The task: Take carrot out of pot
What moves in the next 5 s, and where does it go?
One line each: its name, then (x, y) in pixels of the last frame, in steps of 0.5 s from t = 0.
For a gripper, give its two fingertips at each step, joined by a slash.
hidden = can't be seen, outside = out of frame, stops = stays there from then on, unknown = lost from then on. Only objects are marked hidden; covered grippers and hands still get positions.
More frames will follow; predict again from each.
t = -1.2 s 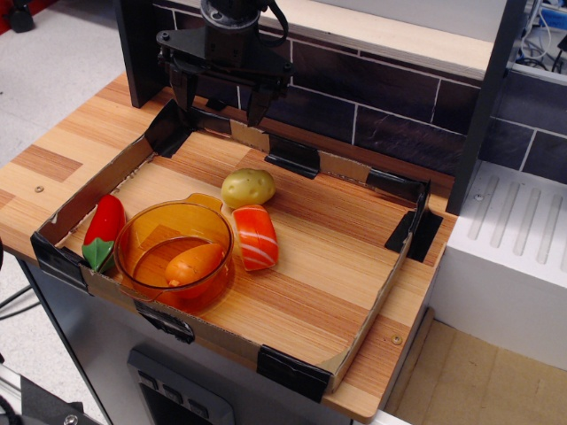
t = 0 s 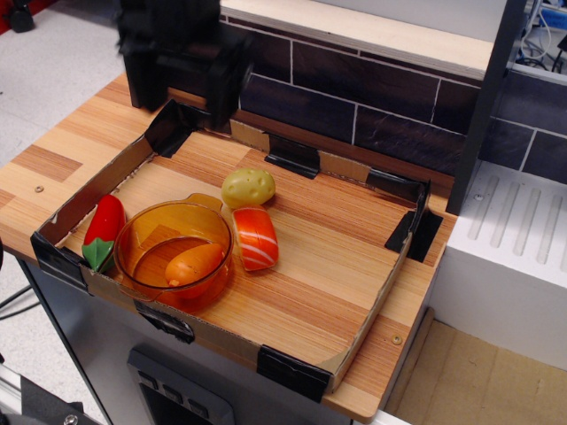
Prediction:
orange toy carrot: (195, 265) (195, 265) (195, 265) (195, 265) (188, 261) (180, 256) (171, 251) (216, 183) (284, 164) (307, 187) (311, 194)
black robot gripper: (149, 112)/(218, 129) (144, 151)/(208, 175) (138, 190)/(197, 220) (133, 229)/(187, 265) (135, 244)/(190, 279) (139, 252)/(193, 283) (144, 259)/(187, 283) (187, 194)/(237, 216) (252, 177)/(306, 194) (273, 180)/(331, 198) (277, 158)/(344, 176)

